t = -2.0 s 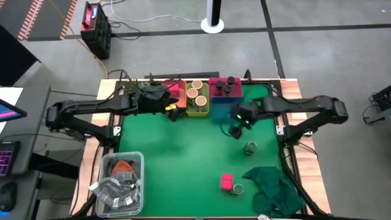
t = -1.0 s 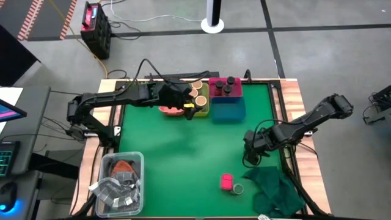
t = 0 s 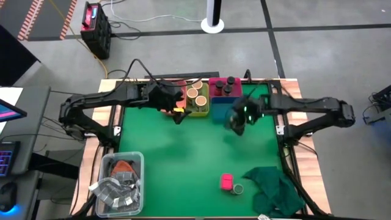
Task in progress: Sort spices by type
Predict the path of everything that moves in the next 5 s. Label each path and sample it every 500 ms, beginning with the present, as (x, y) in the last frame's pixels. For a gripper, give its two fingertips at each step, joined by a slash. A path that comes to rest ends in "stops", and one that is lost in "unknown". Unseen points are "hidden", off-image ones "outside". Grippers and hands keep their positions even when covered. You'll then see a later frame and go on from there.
green-lidded spice jar: (233, 122) (222, 107) stops
robot's left gripper: (184, 100)/(191, 111) (181, 104)/(188, 116) (179, 105)/(185, 117) (178, 104)/(185, 116) (176, 101)/(184, 112) (177, 98)/(183, 111) (176, 99)/(183, 112) (177, 103)/(183, 116) (179, 108)/(184, 120) stops
robot's right gripper: (229, 127)/(233, 120) (222, 108)/(228, 103) (219, 109)/(228, 101) (236, 145)/(236, 131) (250, 187)/(248, 172) (243, 201)/(244, 183) (240, 201)/(242, 183) (236, 197)/(240, 180) (229, 195)/(235, 179) (227, 192)/(236, 180) (229, 190)/(237, 182)

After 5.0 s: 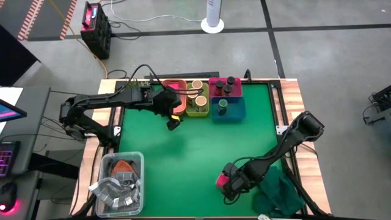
green-lidded spice jar: hidden hidden (234, 123) (233, 106) stops
robot's left gripper: (177, 107)/(183, 120) (173, 109)/(178, 121) (181, 107)/(187, 119) (185, 112)/(191, 123) (179, 113)/(185, 125) (180, 109)/(185, 122) (190, 124)/(194, 136) (209, 154)/(216, 163) (218, 160)/(229, 171) (219, 168)/(231, 178) (217, 169)/(228, 181)
robot's right gripper: (229, 190)/(237, 182) (235, 175)/(241, 168) (237, 125)/(244, 120) (233, 106)/(239, 101) (231, 108)/(239, 102) (234, 121)/(241, 112) (238, 155)/(246, 146) (256, 161)/(261, 150) (259, 155)/(266, 144) (257, 147)/(266, 138) (254, 141)/(262, 132)

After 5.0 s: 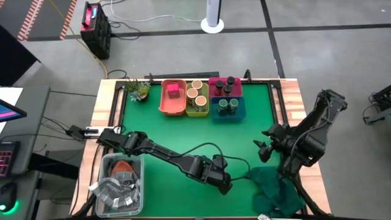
pink spice box: hidden hidden hidden (219, 165) hidden hidden hidden hidden (186, 92) (174, 104) (172, 105)
robot's left gripper: (217, 169)/(228, 181) (211, 158)/(220, 171) (209, 144)/(217, 157) (220, 159)/(230, 170) (216, 157)/(226, 169) (217, 158)/(224, 167) (206, 141)/(211, 148) (195, 94)/(200, 101) (181, 83)/(186, 89) (173, 97)/(178, 103) (171, 103)/(175, 109)

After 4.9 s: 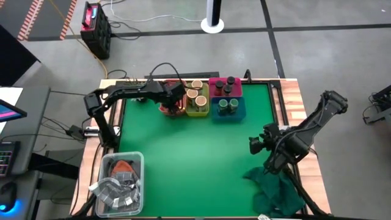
robot's left gripper: (171, 103)/(175, 109) (170, 100)/(174, 108) (172, 89)/(177, 98) (177, 99)/(180, 108) (178, 99)/(179, 104) (176, 107)/(177, 109) (163, 108)/(164, 110) (157, 112)/(157, 113) (154, 115)/(155, 115) (153, 117)/(153, 117) (153, 118)/(153, 119)
robot's right gripper: (249, 138)/(260, 134) (247, 136)/(258, 134) (245, 124)/(256, 123) (240, 118)/(245, 119) (245, 104)/(242, 103) (261, 97)/(257, 94) (270, 92)/(267, 90) (279, 89)/(277, 86) (272, 88)/(271, 86) (266, 88)/(266, 88) (262, 89)/(262, 89)

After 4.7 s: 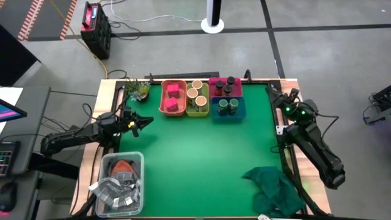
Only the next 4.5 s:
robot's right gripper: (265, 87)/(266, 87) (261, 90)/(261, 90) (260, 92)/(260, 92) (259, 92)/(259, 93) (259, 93)/(259, 94) (257, 97)/(258, 97) stops

